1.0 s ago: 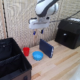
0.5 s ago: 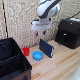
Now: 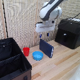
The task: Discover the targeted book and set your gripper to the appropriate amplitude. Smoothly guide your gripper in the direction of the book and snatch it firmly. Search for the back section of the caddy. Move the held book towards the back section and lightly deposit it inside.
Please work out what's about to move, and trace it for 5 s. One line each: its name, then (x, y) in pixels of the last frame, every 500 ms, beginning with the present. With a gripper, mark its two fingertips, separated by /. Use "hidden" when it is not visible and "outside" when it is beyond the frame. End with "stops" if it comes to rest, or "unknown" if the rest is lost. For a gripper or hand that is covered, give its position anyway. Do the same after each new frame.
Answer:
dark blue book: (46, 48) (46, 48) (46, 48) (45, 48) (45, 47) (46, 40) (48, 34) (48, 30) (47, 27) (44, 24) (38, 23)
gripper: (48, 36)/(42, 37) (49, 40)/(43, 41) (48, 44)/(42, 45) (45, 45)/(42, 46) (45, 43)/(43, 44) (47, 36)/(45, 36) (48, 30)/(47, 30) (50, 27)/(48, 26) (51, 24)/(49, 23) (48, 22)/(47, 22) (42, 22)/(40, 21)

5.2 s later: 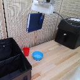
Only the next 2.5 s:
dark blue book: (35, 22) (27, 21) (18, 23) (11, 27) (7, 32) (3, 38)
gripper: (40, 20)/(38, 20) (33, 16)/(31, 15) (23, 21)/(22, 20) (16, 24)/(14, 23) (9, 27)/(8, 26) (7, 34)/(6, 34)

